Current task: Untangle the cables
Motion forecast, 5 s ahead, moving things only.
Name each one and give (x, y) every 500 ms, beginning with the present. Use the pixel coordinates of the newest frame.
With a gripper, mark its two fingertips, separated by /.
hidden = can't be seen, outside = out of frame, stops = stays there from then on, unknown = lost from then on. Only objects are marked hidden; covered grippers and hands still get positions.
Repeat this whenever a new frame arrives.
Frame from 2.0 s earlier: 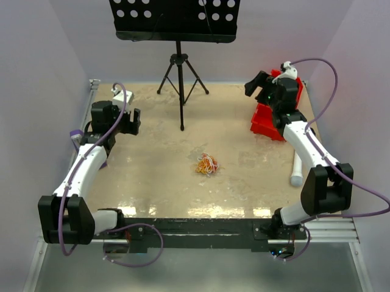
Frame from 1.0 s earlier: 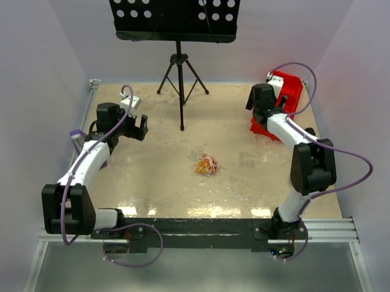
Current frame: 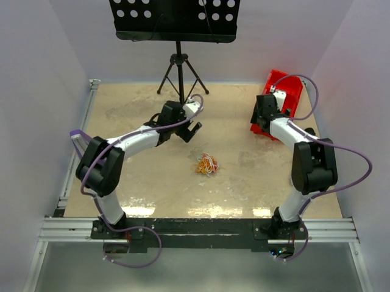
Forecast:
red three-compartment bin: (276, 106) (276, 106) (270, 118) (250, 132) (246, 135) (244, 138) (238, 140) (220, 142) (205, 144) (206, 144) (198, 145)
tangle of orange, yellow and white cables: (207, 165) (208, 166) (208, 176) stops
robot's left gripper: (180, 119)/(193, 133) (198, 136)/(206, 153) (198, 147)/(204, 167) (188, 133)/(198, 152) (168, 117)/(182, 133) (166, 121)/(181, 137) (162, 128)/(176, 144) (149, 131)/(165, 146) (141, 130)/(158, 145) (177, 139)/(187, 158) (184, 146)/(193, 162)
robot's right gripper: (260, 120)/(279, 126) (267, 124)/(283, 130) (249, 132)/(265, 138) (221, 133)/(237, 138) (215, 145)/(233, 145) (219, 149)/(224, 148) (191, 137)/(195, 136) (172, 139)/(177, 138) (153, 140)/(168, 139) (189, 158)/(205, 158) (201, 165)/(216, 166)

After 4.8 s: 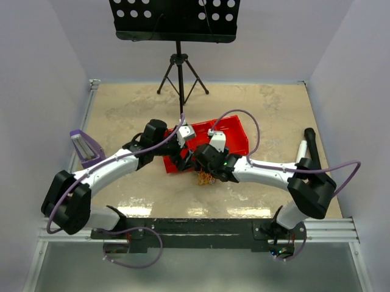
red three-compartment bin: (206, 144) (187, 146) (186, 146) (187, 143) stops
tangle of orange, yellow and white cables: (207, 175) (207, 177) (204, 181) (201, 184) (198, 187) (198, 188) (198, 188) (198, 188) (198, 186) (198, 183) (194, 180)
robot's left gripper: (185, 146)/(194, 163) (159, 138)/(172, 152) (160, 141)/(173, 156) (169, 146)/(179, 158) (165, 144)/(176, 159) (173, 144)/(183, 162) (174, 146)/(184, 163) (174, 146)/(184, 163) (174, 145)/(184, 162) (175, 143)/(181, 166) (187, 163)/(192, 183)
robot's right gripper: (199, 163)/(215, 164) (200, 177)/(214, 177) (198, 189)/(203, 189) (194, 199)/(196, 199) (195, 186)/(207, 186) (204, 177)/(214, 177) (200, 173)/(209, 172) (198, 176)/(206, 174) (201, 172)/(201, 172) (198, 166)/(198, 166) (192, 156)/(192, 156)

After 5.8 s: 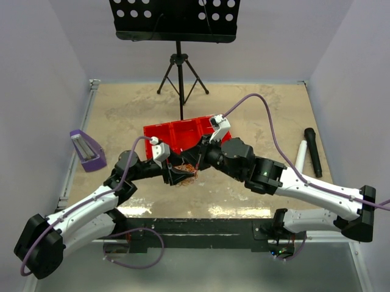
tangle of orange, yellow and white cables: (186, 174) (184, 178) (184, 179) (185, 179) (185, 178) (184, 179) (178, 181) (175, 183) stops
robot's left gripper: (191, 161)/(194, 173) (189, 163)/(191, 171) (188, 170)/(189, 177) (188, 173)/(188, 177) (188, 175)/(188, 178) (189, 172)/(189, 175) (186, 177)/(186, 180) (181, 186)/(180, 188) (180, 185)/(179, 188) (180, 185)/(179, 187) (181, 181)/(180, 183)
robot's right gripper: (182, 153)/(182, 153) (180, 144)/(180, 144) (192, 124)/(192, 124) (228, 105)/(228, 105) (222, 133)/(228, 134) (198, 156)/(214, 157) (187, 170)/(199, 172) (184, 172)/(193, 175) (179, 175)/(186, 178) (178, 174)/(182, 177) (179, 170)/(183, 173)

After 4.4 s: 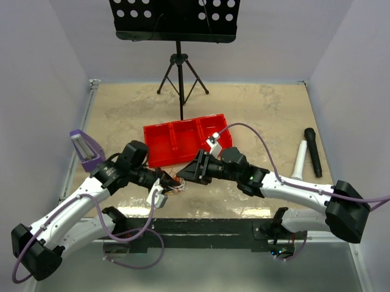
tangle of orange, yellow and white cables: (174, 183) (173, 182) (173, 181) (172, 180) (174, 177) (176, 180) (184, 180) (189, 171) (191, 177) (184, 176) (179, 174)
robot's left gripper: (180, 185)/(179, 187) (181, 181)/(180, 183) (178, 183)/(178, 186) (179, 184)/(178, 186) (179, 184)/(178, 186) (180, 186)/(179, 188) (184, 180)/(175, 203) (187, 152)/(192, 176) (192, 153)/(195, 167) (191, 161)/(192, 166) (190, 164)/(190, 168)
robot's right gripper: (177, 175)/(183, 178) (178, 170)/(181, 173) (187, 173)/(194, 178) (179, 172)/(186, 177) (173, 166)/(176, 170) (177, 161)/(177, 161) (185, 144)/(185, 144) (186, 145)/(186, 145) (174, 146)/(174, 146) (170, 136)/(170, 136) (180, 121)/(180, 121)

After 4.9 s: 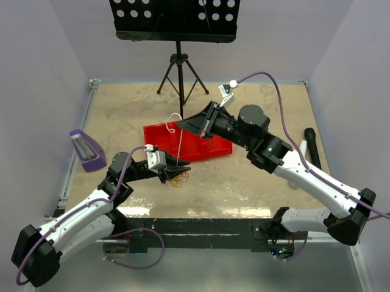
tangle of orange, yellow and white cables: (179, 175) (179, 171) (194, 172) (220, 177) (203, 177) (183, 184) (189, 198) (190, 200) (193, 195) (193, 188) (187, 186)
robot's left gripper: (190, 164)/(190, 168) (189, 162)/(191, 174) (187, 168)/(188, 187) (189, 170)/(188, 190) (195, 162)/(195, 186) (188, 185)/(185, 197) (186, 183)/(178, 205) (186, 191)/(180, 204) (186, 196)/(186, 197) (191, 172)/(191, 172) (180, 187)/(180, 187)
robot's right gripper: (178, 122)/(178, 122) (200, 108)/(200, 108) (209, 143)/(209, 143) (213, 159)/(213, 159) (197, 152)/(197, 152) (188, 148)/(188, 148) (203, 166)/(203, 166) (211, 172)/(211, 172) (213, 170)/(213, 170) (218, 175)/(218, 175) (222, 172)/(234, 176)

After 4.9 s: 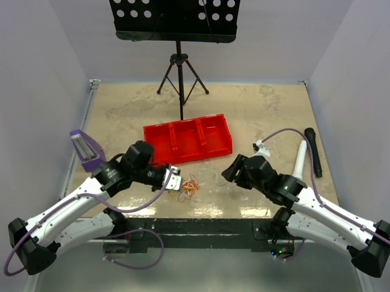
tangle of orange, yellow and white cables: (187, 187) (187, 185) (186, 183) (186, 182) (190, 178) (192, 181) (187, 177) (182, 179) (180, 181) (181, 180) (184, 182)
robot's left gripper: (181, 184)/(181, 185) (185, 180)/(185, 180) (187, 178)/(187, 178) (188, 180)/(188, 180) (191, 174)/(191, 174) (180, 169)/(180, 169) (163, 164)/(163, 164) (164, 168)/(164, 168) (171, 168)/(171, 168) (174, 166)/(175, 166) (171, 154)/(171, 154)
robot's right gripper: (223, 173)/(234, 177) (206, 173)/(214, 172) (188, 189)/(194, 187) (185, 183)/(193, 181) (194, 180)/(194, 180) (213, 190)/(213, 190) (229, 186)/(229, 186) (228, 173)/(233, 176) (194, 184)/(205, 183) (174, 182)/(183, 179) (186, 188)/(188, 188)

